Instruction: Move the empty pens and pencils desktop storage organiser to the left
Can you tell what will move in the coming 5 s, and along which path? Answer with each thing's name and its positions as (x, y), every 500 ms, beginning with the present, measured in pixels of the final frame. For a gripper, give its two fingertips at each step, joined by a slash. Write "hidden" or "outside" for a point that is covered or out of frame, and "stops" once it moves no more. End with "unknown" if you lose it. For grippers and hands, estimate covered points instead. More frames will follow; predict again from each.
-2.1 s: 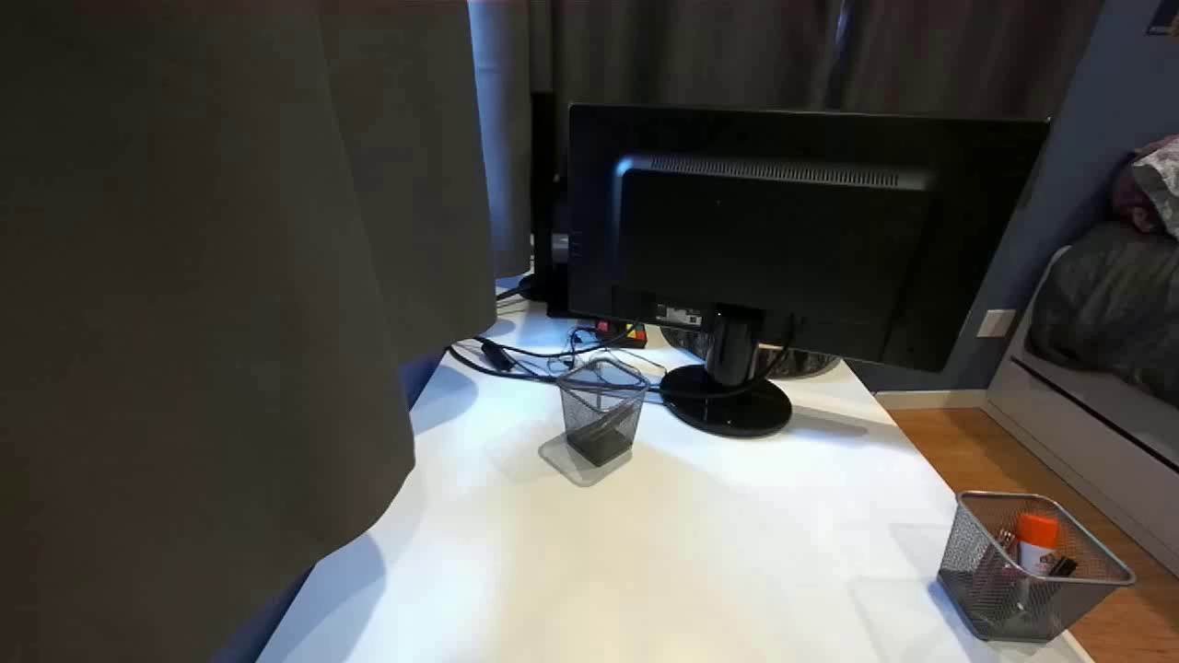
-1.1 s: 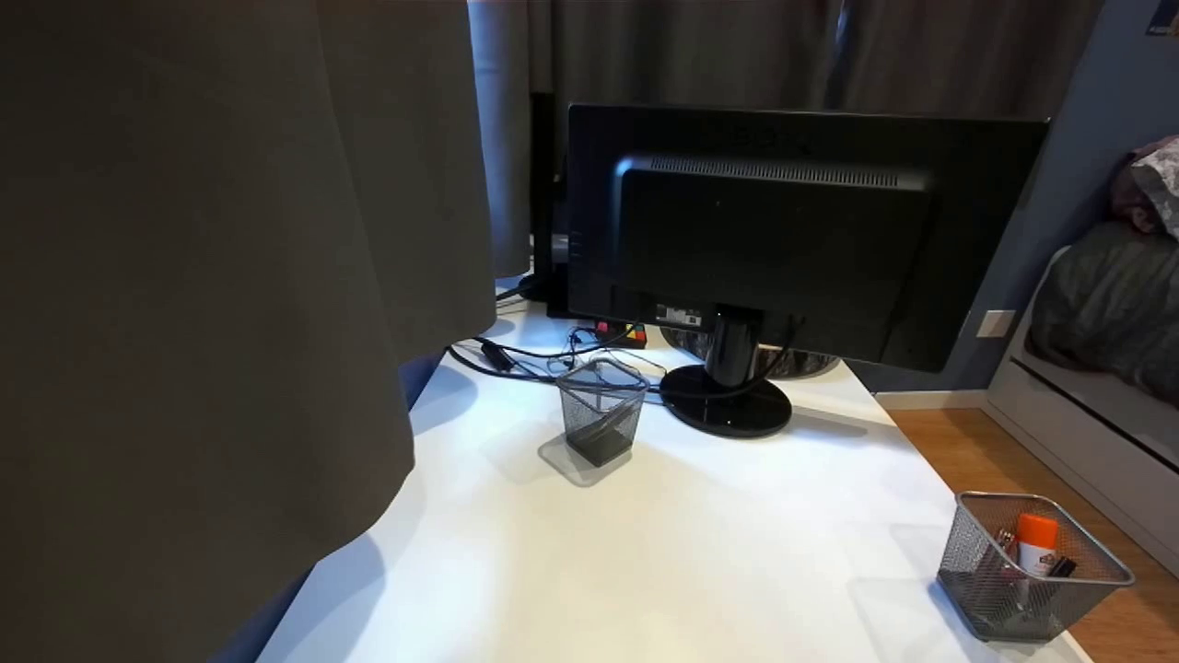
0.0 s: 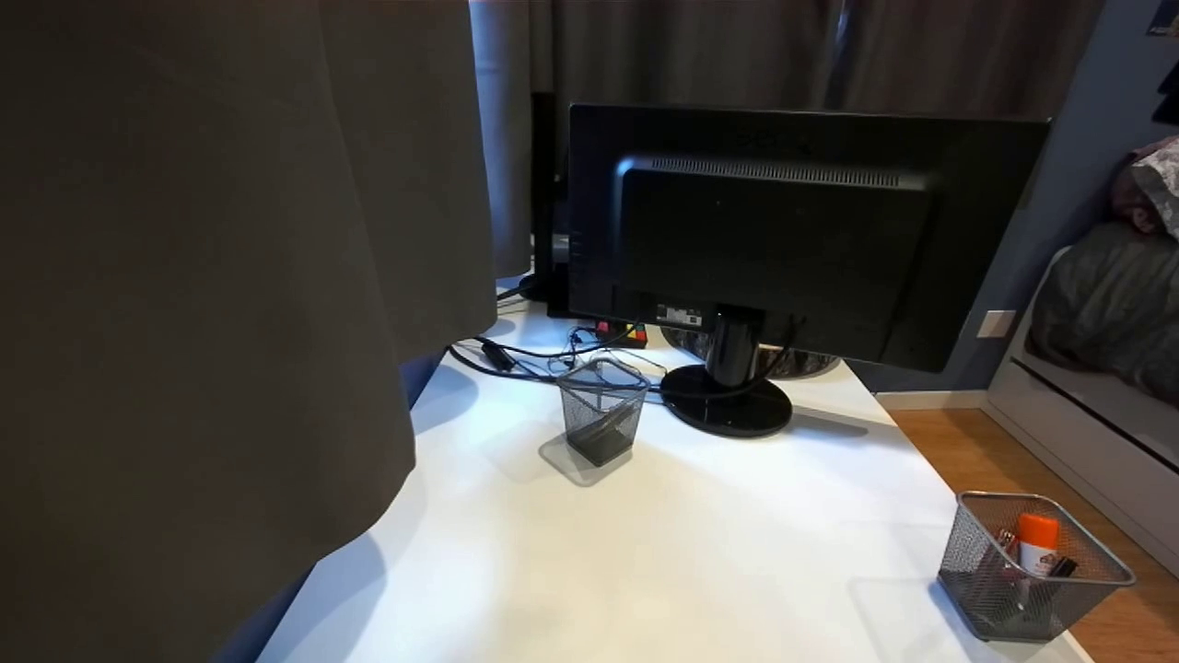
gripper: (1174, 93)/(1168, 120) (1176, 108)/outside (1106, 190)/(1145, 216) (930, 156)/(958, 179) (896, 152)/(924, 174) (871, 146)/(896, 167) (742, 197)/(744, 210) (709, 295)/(686, 309) (705, 304)/(674, 317) (702, 333)/(653, 345) (710, 346)/(668, 366)

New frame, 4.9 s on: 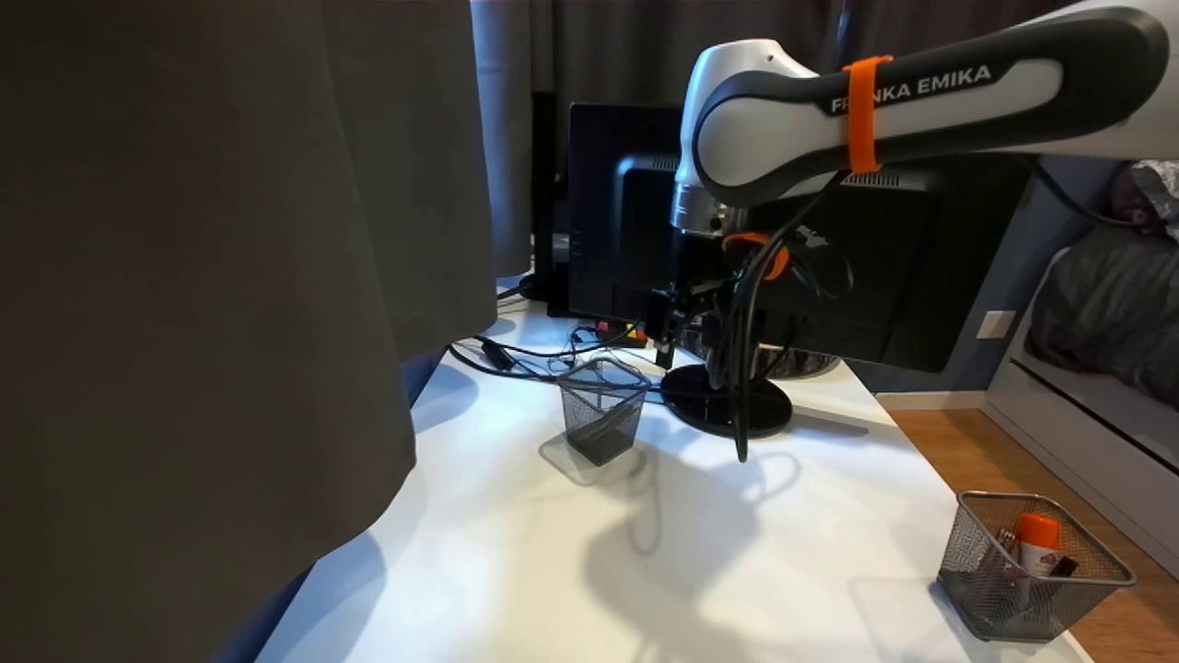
grey mesh pen holder: (602, 411) (602, 411) (602, 411) (603, 410) (605, 410) (607, 409) (597, 424) (578, 451) (567, 479) (564, 513) (554, 554)
gripper: (710, 346)/(668, 366) (700, 339)/(658, 358) (674, 330)/(634, 354) (648, 332)/(611, 354) (646, 347)/(611, 366) (648, 368)/(630, 377) (631, 376)/(628, 378) (586, 407)/(585, 409) (580, 420)/(579, 422) (567, 460)/(566, 464) (557, 488)/(556, 492)

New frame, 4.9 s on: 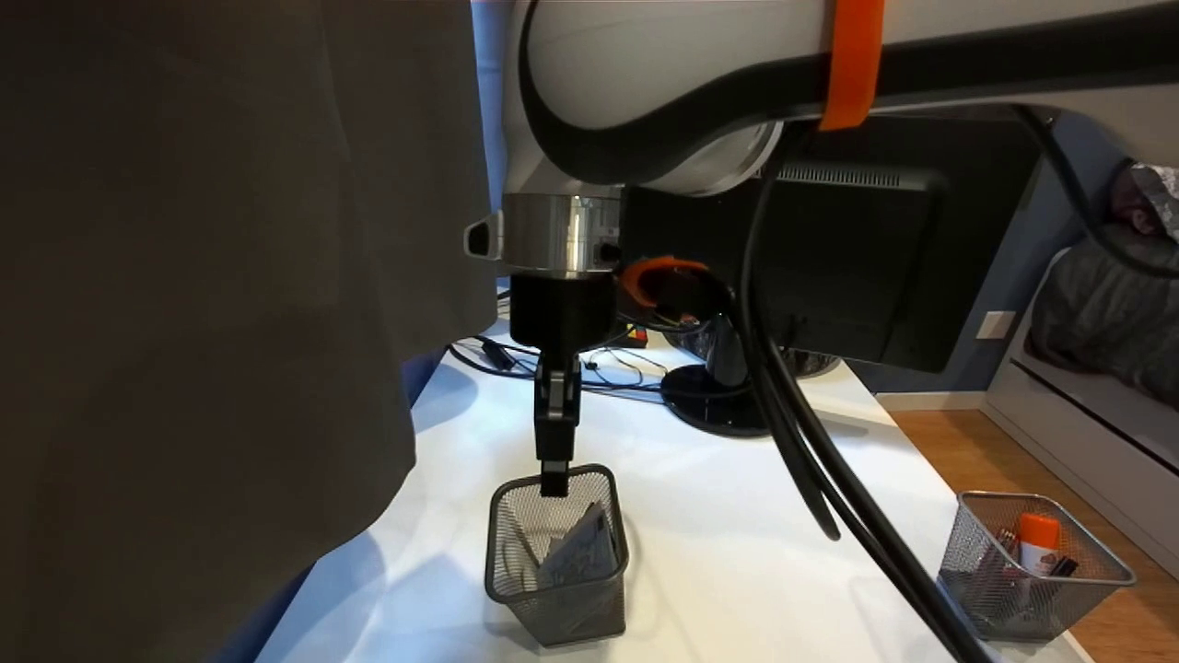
grey mesh pen holder: (558, 554) (524, 553) (479, 587) (500, 611) (469, 613) (421, 634) (422, 655) (461, 658) (484, 657) (480, 655) (423, 644)
gripper: (559, 485)/(558, 489) (520, 488)/(520, 492) (467, 522)/(469, 526) (483, 564)/(485, 568) (466, 569)/(468, 573) (413, 573)/(413, 578) outside outside (480, 656)/(480, 661) (469, 654)/(470, 660) (429, 617)/(428, 624)

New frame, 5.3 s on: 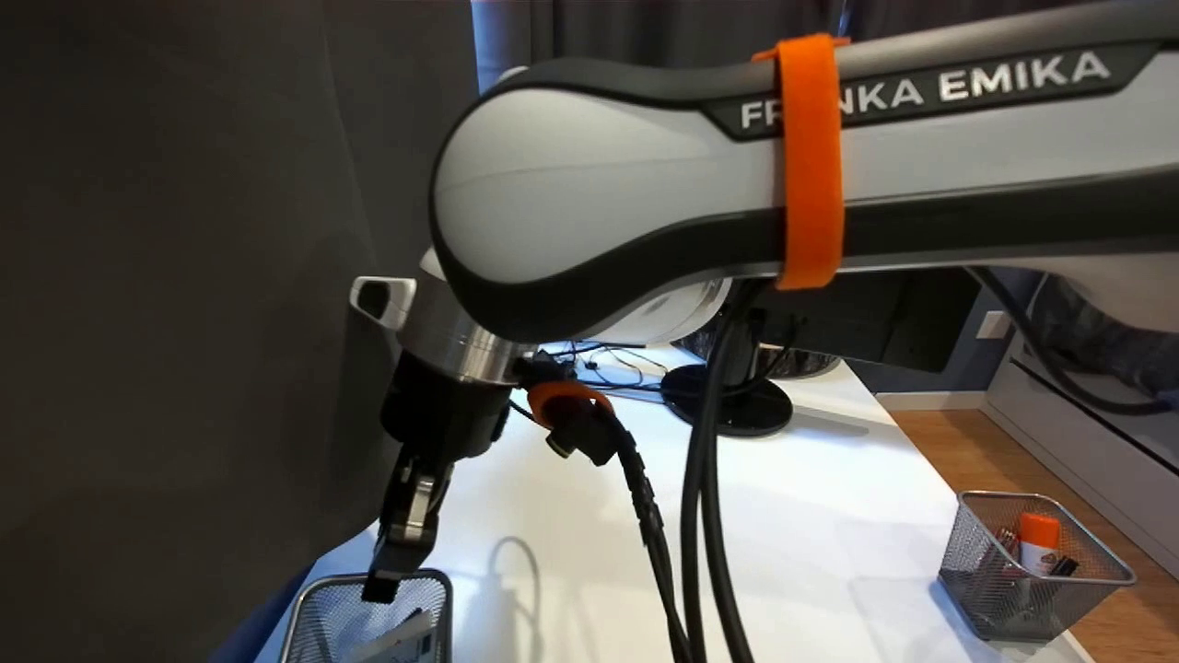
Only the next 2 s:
gripper: (386, 586)/(385, 592) (365, 632)/(362, 639) outside outside (425, 623)/outside

